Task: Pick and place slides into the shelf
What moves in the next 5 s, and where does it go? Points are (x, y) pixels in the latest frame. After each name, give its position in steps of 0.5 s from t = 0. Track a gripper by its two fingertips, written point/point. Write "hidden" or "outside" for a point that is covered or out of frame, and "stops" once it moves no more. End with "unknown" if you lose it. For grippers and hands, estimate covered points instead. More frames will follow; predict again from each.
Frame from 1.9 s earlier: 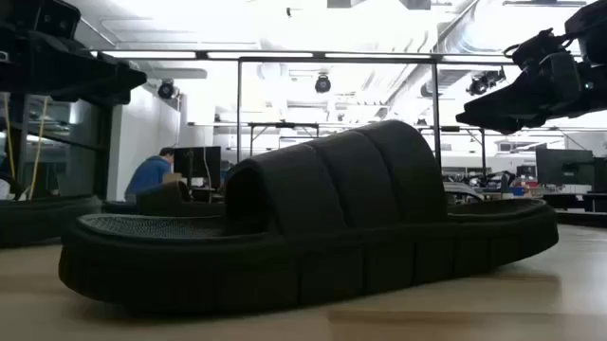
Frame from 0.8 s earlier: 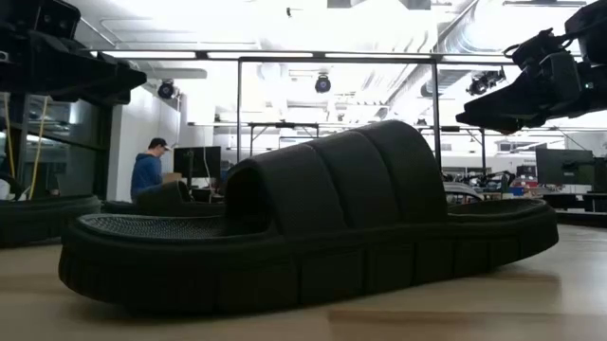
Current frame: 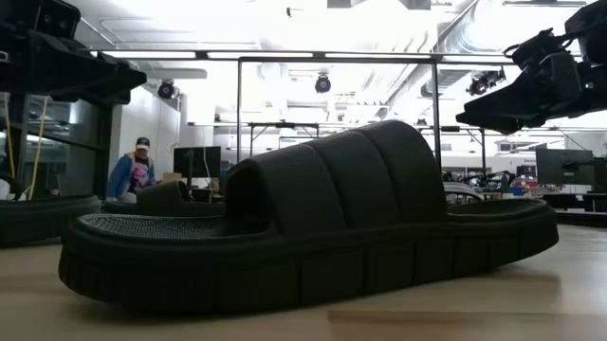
robot's left gripper: (142, 77)/(117, 72) (143, 77)/(117, 72) (142, 77)/(117, 72) (143, 77)/(117, 72) (143, 77)/(117, 72) (143, 77)/(117, 72) (142, 77)/(117, 73) (142, 78)/(117, 71) (143, 79)/(117, 67) (152, 39)/(133, 22) (156, 22)/(147, 2)
robot's right gripper: (462, 111)/(455, 121) (462, 111)/(455, 121) (462, 111)/(455, 121) (462, 111)/(455, 121) (462, 111)/(455, 121) (462, 111)/(455, 121) (462, 111)/(455, 121) (462, 111)/(455, 121) (459, 93)/(454, 111) (459, 96)/(455, 119) (458, 57)/(454, 75)

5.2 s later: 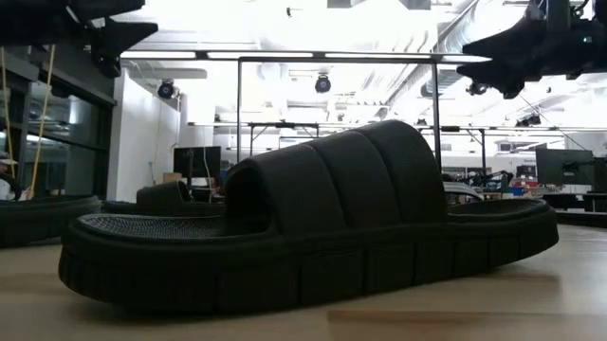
black slide sandal: hidden hidden hidden hidden hidden hidden hidden hidden (432, 218) (430, 206) (429, 191)
robot's left gripper: (157, 27)/(147, 5) (158, 34)/(151, 11) (159, 40)/(153, 17) (156, 36)/(151, 15) (154, 37)/(149, 17) stops
robot's right gripper: (459, 54)/(455, 72) (453, 79)/(452, 91) (440, 108)/(443, 105) (443, 150)/(442, 131) (453, 185)/(447, 161) (457, 198)/(452, 171) (460, 205)/(458, 177) (460, 206)/(461, 180) (461, 200)/(461, 191) (460, 192)/(460, 192) (455, 166)/(455, 165)

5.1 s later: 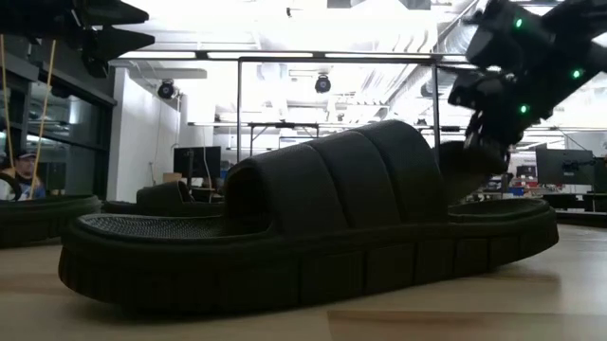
black slide sandal: (429, 188) (402, 136) (377, 73) (347, 26) (318, 0) (288, 0) (258, 0) (255, 0) (253, 0) (253, 1) (250, 8)
robot's left gripper: (154, 38)/(150, 20) (154, 37)/(150, 20) (154, 24)/(140, 11) (184, 23)/(167, 12) (209, 18)/(196, 6) (210, 1)/outside outside outside outside outside (204, 1)/outside
robot's right gripper: (453, 159)/(453, 159) (431, 121)/(431, 121) (398, 60)/(398, 60) (394, 24)/(394, 24) outside outside outside outside outside outside outside

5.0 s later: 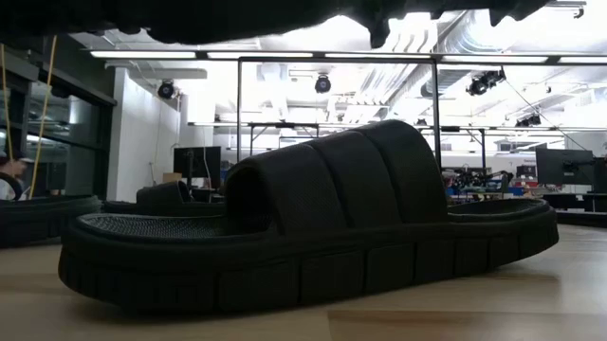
black slide sandal: (250, 8) (254, 49) (258, 53) (278, 68) (302, 84) (324, 106) (324, 111) (329, 107) (332, 104) stops
robot's left gripper: (204, 1)/outside (205, 37)/(204, 37) (213, 43)/(212, 47) (216, 47)/(215, 51) (260, 75)/(258, 78) (285, 92)/(284, 95) (285, 93)/(284, 96) (289, 88)/(288, 91) (293, 83)/(291, 85) stops
robot's right gripper: outside outside outside outside outside (345, 18)/(347, 29) (366, 68)/(373, 63) (385, 102)/(396, 87) (394, 118)/(403, 105) (393, 117)/(398, 109) (396, 115)/(396, 114)

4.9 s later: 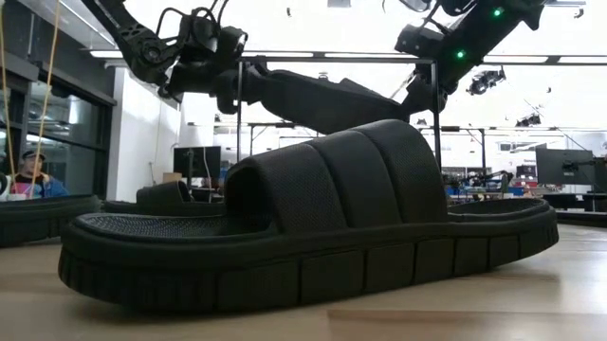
black slide sandal: (334, 103) (334, 106) (340, 113) (342, 113) (359, 115) (351, 125) (337, 149) (334, 157) (335, 161) (335, 163) hidden
robot's left gripper: (294, 83)/(292, 86) (293, 92)/(292, 90) (285, 105)/(284, 100) (279, 98)/(272, 77) (249, 50)/(240, 27) (243, 51)/(238, 33) (244, 51)/(241, 35) (247, 45)/(243, 29) stops
robot's right gripper: (395, 115)/(397, 113) (397, 113)/(398, 113) (402, 115)/(402, 114) (404, 118)/(404, 118) (406, 125)/(407, 124) (400, 134)/(400, 133) (383, 149)/(383, 148) (382, 155)/(382, 155) (382, 158)/(382, 158) (373, 165)/(375, 157) (375, 170)/(378, 157)

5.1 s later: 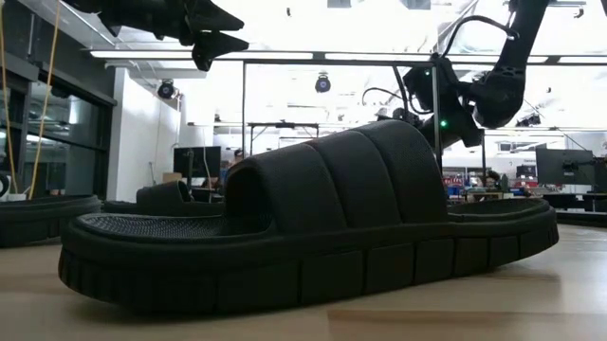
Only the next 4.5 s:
robot's right gripper: (375, 176)/(377, 162) (381, 185)/(383, 169) (389, 192)/(392, 168) (379, 174)/(385, 155) (354, 173)/(360, 156) (340, 182)/(348, 164) (343, 182)/(353, 164) (336, 181)/(345, 162) (343, 147)/(354, 129) (353, 85)/(366, 87)

